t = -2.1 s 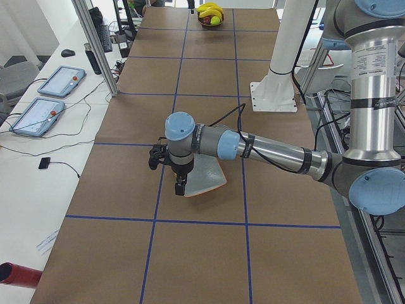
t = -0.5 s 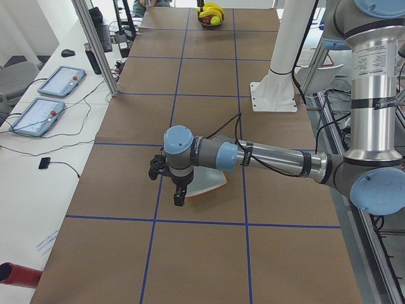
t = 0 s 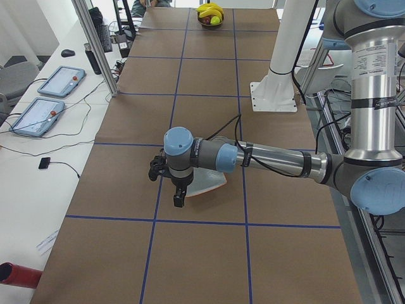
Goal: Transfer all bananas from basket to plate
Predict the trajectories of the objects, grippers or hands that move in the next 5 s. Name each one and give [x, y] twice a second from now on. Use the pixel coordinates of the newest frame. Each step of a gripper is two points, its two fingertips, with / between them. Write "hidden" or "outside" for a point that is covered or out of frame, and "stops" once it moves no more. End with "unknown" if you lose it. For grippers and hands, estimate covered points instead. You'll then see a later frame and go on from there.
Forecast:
robot's left gripper: [181, 204]/[187, 183] [181, 204]/[187, 184] [181, 203]/[187, 183] [182, 201]/[187, 180] [181, 200]/[187, 180] [181, 200]/[186, 179] [181, 200]/[186, 179] [180, 199]/[186, 178] [181, 198]/[186, 177] [182, 196]/[187, 176] [182, 195]/[187, 174]
robot's right gripper: [209, 4]/outside [210, 2]/outside [210, 3]/outside [212, 5]/[212, 0] [213, 5]/[213, 1] [213, 6]/[214, 2] [214, 7]/[214, 3] [214, 7]/[215, 3] [214, 6]/[214, 5] [210, 4]/[210, 2] outside

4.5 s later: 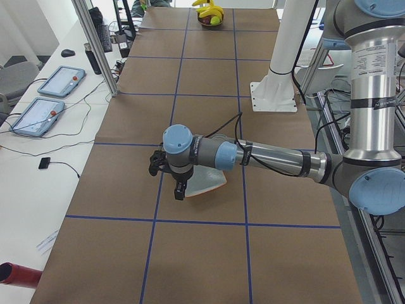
yellow banana: [203, 2] hidden hidden hidden hidden [173, 44] [181, 60] [184, 64] stops
robot's left gripper: [182, 196]/[187, 175] [182, 195]/[187, 174] [177, 188]/[181, 167] [163, 164]/[167, 144] [160, 118]/[163, 102] [166, 90]/[168, 75] [169, 80]/[171, 64] [173, 73]/[176, 56] [179, 70]/[180, 54] [180, 70]/[180, 55] [180, 68]/[180, 59]
robot's right gripper: [210, 4]/[210, 2] outside outside [187, 4]/[187, 3] [175, 25]/[176, 24] [179, 45]/[181, 44] [187, 62]/[188, 62] [191, 66]/[192, 67] stops

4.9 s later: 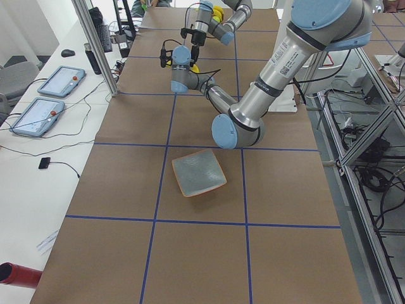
yellow banana: [186, 65] [187, 72] [187, 82] [182, 121] [179, 143] hidden hidden hidden hidden [198, 170] [198, 170]
robot's left gripper: [180, 68]/[180, 58] [181, 67]/[181, 61] [182, 86]/[182, 80] [175, 127]/[175, 121] [179, 160]/[178, 153] [185, 176]/[184, 169] [187, 181]/[185, 169] [186, 181]/[183, 162] [182, 176]/[180, 157] stops
robot's right gripper: [191, 67]/[192, 68] [189, 63]/[190, 65] [191, 51]/[193, 55] [186, 46]/[188, 49] [183, 46]/[187, 49] [182, 45]/[186, 47] [182, 45]/[186, 47] [180, 39]/[184, 40] [184, 26]/[187, 24] [193, 9]/[195, 6] [208, 9]/[209, 6]

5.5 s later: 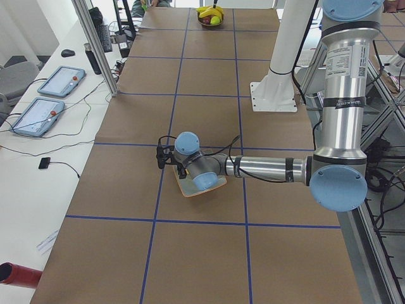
curved yellow banana: [211, 9] [211, 9] [211, 9] [211, 9] [211, 9] [211, 9] [210, 9] [208, 7] [206, 3] [202, 1] [190, 5]
robot's left gripper: [180, 173]/[178, 155] [180, 172]/[178, 154] [179, 171]/[178, 153] [179, 170]/[178, 152] [180, 169]/[179, 150] [180, 167]/[179, 149] [181, 168]/[180, 150] [182, 168]/[180, 150] [181, 167]/[180, 149] [181, 166]/[179, 148] [175, 159]/[174, 141]
robot's right gripper: [215, 9]/[216, 5] [218, 8]/[218, 5] [218, 9]/[218, 6] [218, 9]/[219, 7] [218, 9]/[219, 7] [218, 9]/[218, 7] [216, 8]/[216, 7] [214, 6]/[215, 5] [213, 3]/[213, 2] outside outside

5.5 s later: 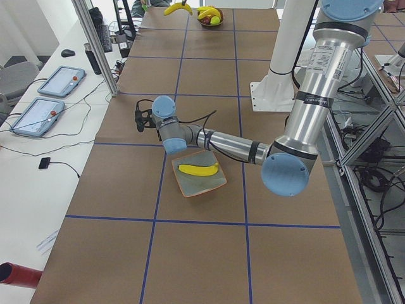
curved yellow banana: [178, 8] [179, 33] [180, 56] [188, 63] [188, 63] [188, 63] [189, 63] [189, 64] [191, 72] [189, 91] [182, 121]
robot's left gripper: [160, 136]/[158, 118] [157, 113]/[154, 95] [166, 96]/[162, 79] [178, 80]/[174, 64] [186, 71]/[182, 56] [186, 70]/[182, 54] [186, 68]/[182, 55] [186, 65]/[185, 58] [187, 68]/[185, 61] [187, 94]/[186, 87] [180, 129]/[181, 121]
robot's right gripper: [184, 6]/[186, 5] [177, 36]/[179, 35] [186, 55]/[187, 54] [193, 62]/[194, 61] [192, 63]/[193, 62] [192, 62]/[194, 62] [193, 61]/[194, 62] [193, 60]/[195, 61] [195, 53]/[198, 55] [192, 50]/[195, 51] [190, 50]/[194, 51]

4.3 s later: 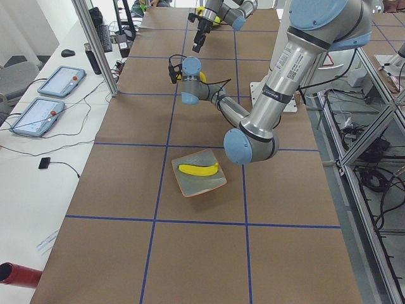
curved yellow banana: [192, 76] [185, 106] [179, 137] [179, 160] [185, 177] [188, 179] [190, 178] [193, 176] stops
robot's left gripper: [188, 79]/[187, 72] [184, 113]/[183, 105] [180, 144]/[181, 136] [182, 164]/[182, 156] [187, 180]/[187, 171] [188, 182]/[188, 174] [191, 180]/[191, 172] [193, 179]/[192, 171] [193, 179]/[192, 165] [193, 168]/[193, 151] [186, 155]/[186, 137]
robot's right gripper: [194, 51]/[197, 52] [191, 50]/[195, 51] [190, 50]/[194, 51] [190, 52]/[194, 52] [189, 53]/[193, 53] [189, 53]/[193, 53] [189, 54]/[193, 53] [189, 54]/[193, 53] [189, 54]/[193, 53] [189, 52]/[193, 51] [190, 43]/[193, 40]

